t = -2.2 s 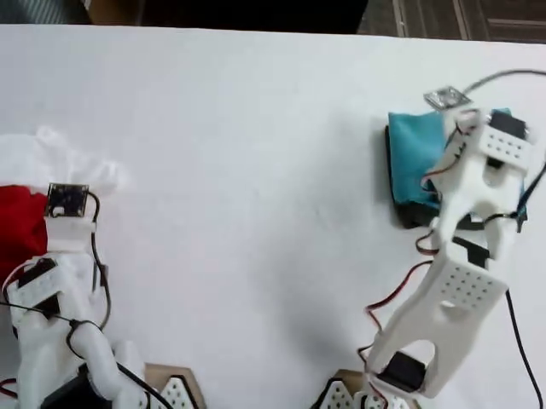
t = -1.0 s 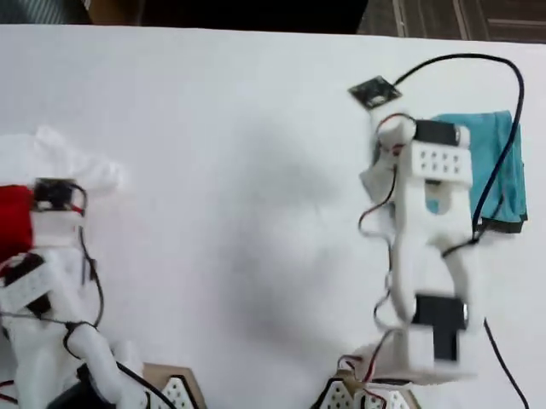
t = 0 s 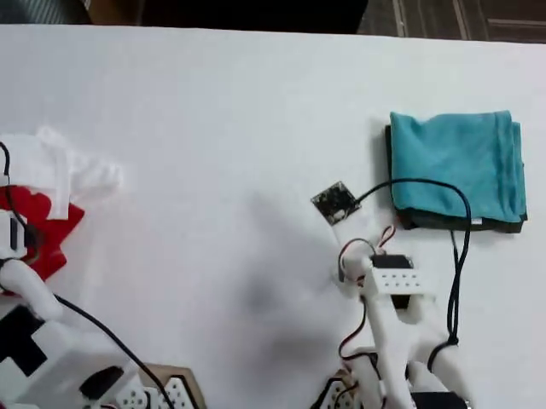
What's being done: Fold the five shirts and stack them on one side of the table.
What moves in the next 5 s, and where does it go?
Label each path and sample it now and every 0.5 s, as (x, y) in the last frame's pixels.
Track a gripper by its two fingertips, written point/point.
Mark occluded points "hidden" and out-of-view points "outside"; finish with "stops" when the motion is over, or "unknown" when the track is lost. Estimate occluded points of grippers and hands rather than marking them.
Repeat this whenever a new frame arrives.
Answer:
red shirt: (32, 237) (40, 223) (113, 186) (203, 178) (194, 209) (194, 209) (194, 209) (194, 209) (194, 209) (195, 212) (225, 202)
white shirt: (47, 175) (47, 175) (47, 175) (47, 175) (47, 175) (47, 175) (39, 181) (39, 184) (38, 186) stops
left gripper: (38, 239)/(12, 239) (36, 182)/(25, 181) (94, 142)/(83, 138) (162, 173)/(143, 155) (157, 217)/(116, 181) (92, 225)/(42, 202) outside outside outside outside (37, 257)/(3, 257)
right gripper: (351, 271)/(368, 257) (351, 273)/(368, 259) (351, 273)/(368, 259) (351, 273)/(368, 259) (351, 273)/(368, 259) (351, 273)/(368, 259) (348, 272)/(365, 258) (306, 252)/(322, 237) (220, 210)/(235, 190) (172, 196)/(183, 177) (240, 180)/(248, 171)

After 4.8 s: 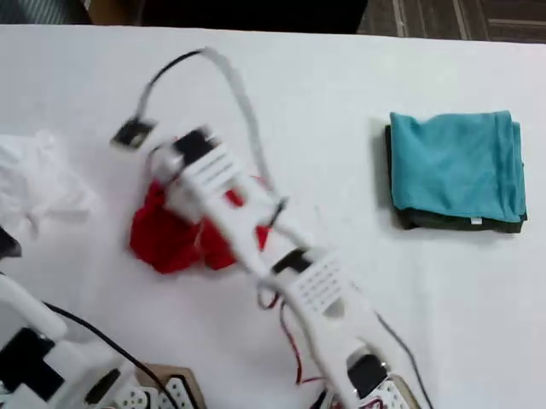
red shirt: (198, 217) (266, 180) (264, 178) (264, 178) (264, 178) (265, 178) (262, 179) (244, 199) (252, 188) (260, 190) (260, 190)
left gripper: (20, 253)/(0, 257) (62, 263)/(9, 257) (62, 261)/(9, 255) (62, 260)/(9, 254) (61, 257)/(9, 253) (61, 257)/(9, 253) (114, 270)/(63, 255) (142, 270)/(93, 247) (125, 274)/(75, 255) (54, 271)/(4, 266) outside
right gripper: (182, 202)/(189, 192) (327, 147)/(336, 140) (317, 128)/(343, 112) (272, 170)/(293, 149) (279, 215)/(298, 194) (302, 188)/(311, 180) (287, 141)/(295, 132) (281, 143)/(289, 134) (308, 129)/(319, 120) (293, 143)/(317, 124) (210, 228)/(223, 200)

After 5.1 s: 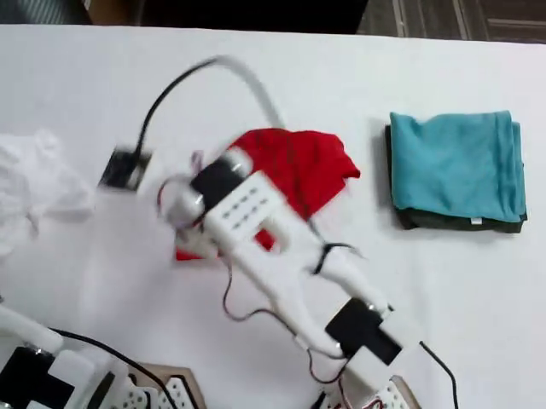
red shirt: (260, 190) (261, 189) (275, 176) (275, 178) (273, 179) (270, 181) (268, 184) (268, 183) (273, 181) (280, 179) (315, 177)
left gripper: outside outside outside (26, 291)/(0, 298) (26, 291)/(0, 298) (26, 291)/(0, 298) (26, 291)/(0, 298) (26, 291)/(0, 298) (55, 286)/(20, 285) (92, 281)/(45, 268) (154, 253)/(115, 233)
right gripper: (193, 245)/(205, 215) (197, 269)/(206, 241) (208, 226)/(217, 206) (223, 217)/(236, 195) (217, 225)/(231, 200) (198, 244)/(210, 217) (185, 259)/(195, 231) (192, 251)/(197, 237) (222, 206)/(228, 195) (257, 152)/(266, 143) (383, 124)/(393, 115)

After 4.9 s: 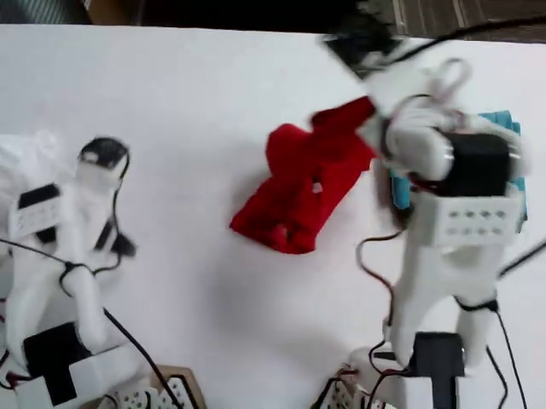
red shirt: (311, 176) (328, 181) stops
left gripper: (134, 254)/(93, 236) (236, 250)/(202, 220) (247, 257)/(215, 228) (263, 269)/(232, 237) (261, 265)/(234, 235) (259, 256)/(234, 230) (253, 250)/(230, 224) (247, 245)/(225, 218) (241, 239)/(222, 213) (241, 229)/(227, 212) (245, 228)/(235, 216)
right gripper: (376, 123)/(386, 113) (412, 129)/(421, 119) stops

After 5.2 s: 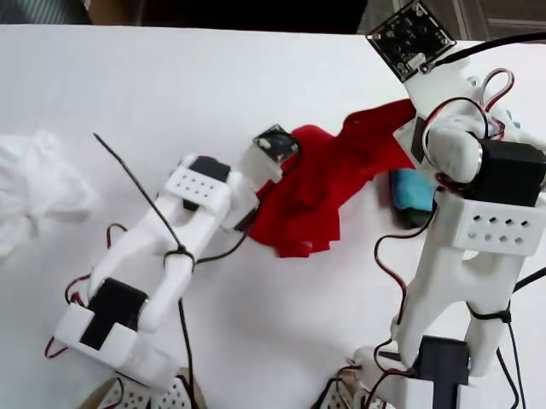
red shirt: (325, 179) (325, 179) (325, 179) (326, 179) (327, 179) (325, 168) (322, 150) (312, 213) (301, 275) (289, 280) (276, 199)
left gripper: (248, 230)/(238, 218) (252, 235)/(239, 220) (251, 232)/(239, 217) (249, 228)/(239, 217) (247, 226)/(240, 217) (211, 190)/(204, 183) (152, 133)/(143, 125) (100, 150)/(93, 151) (48, 166)/(44, 176) (43, 168)/(39, 178) (110, 147)/(102, 142)
right gripper: (412, 129)/(421, 119) (412, 129)/(421, 119) (412, 129)/(421, 119) (411, 132)/(420, 123) (409, 138)/(418, 129) (436, 102)/(449, 90) (482, 41)/(500, 26) outside outside outside (407, 38)/(421, 26)

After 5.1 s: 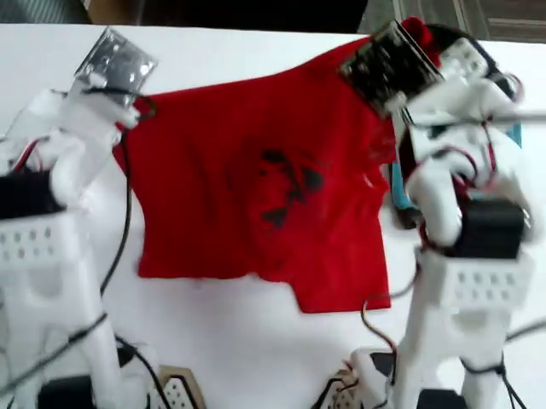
red shirt: (273, 182) (265, 183) (260, 184) (260, 183) (259, 182) (262, 192) (281, 249) (299, 306) (278, 282) (248, 238) (224, 203)
left gripper: (124, 143)/(115, 135) (128, 123)/(120, 115) (130, 118)/(122, 111) (121, 119)/(113, 111) (111, 120)/(104, 111) (95, 128)/(88, 122) (52, 170)/(48, 172) (9, 212)/(8, 223) (7, 200)/(4, 205) (15, 176)/(10, 170) (22, 157)/(15, 142)
right gripper: (407, 38)/(421, 26) (359, 74)/(369, 65) (352, 84)/(362, 75) (369, 81)/(379, 72) (386, 78)/(396, 68) (400, 76)/(410, 66) outside outside outside outside (385, 55)/(393, 33)

